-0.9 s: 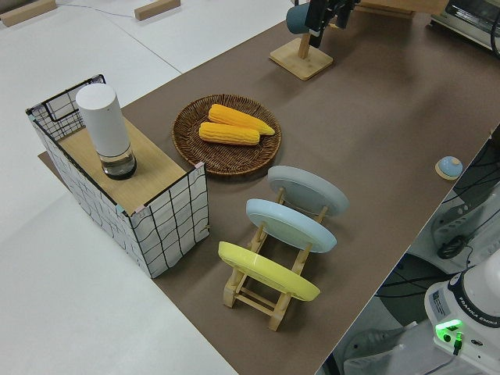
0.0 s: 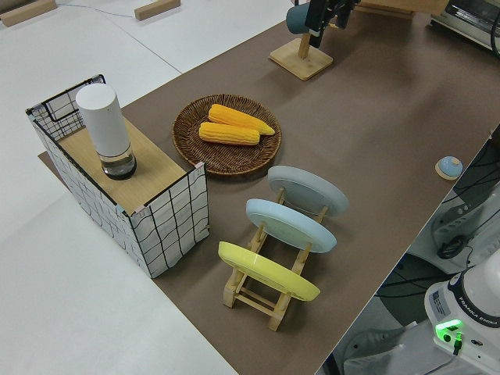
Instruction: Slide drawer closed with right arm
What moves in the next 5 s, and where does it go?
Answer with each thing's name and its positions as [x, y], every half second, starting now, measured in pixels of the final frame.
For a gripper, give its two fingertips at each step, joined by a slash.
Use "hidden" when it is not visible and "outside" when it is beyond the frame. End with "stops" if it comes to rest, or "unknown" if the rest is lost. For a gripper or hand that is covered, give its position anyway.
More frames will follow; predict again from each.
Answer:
right gripper: outside outside outside outside [433, 14]/[437, 12] [423, 13]/[427, 10] [410, 11]/[413, 9] outside outside outside outside

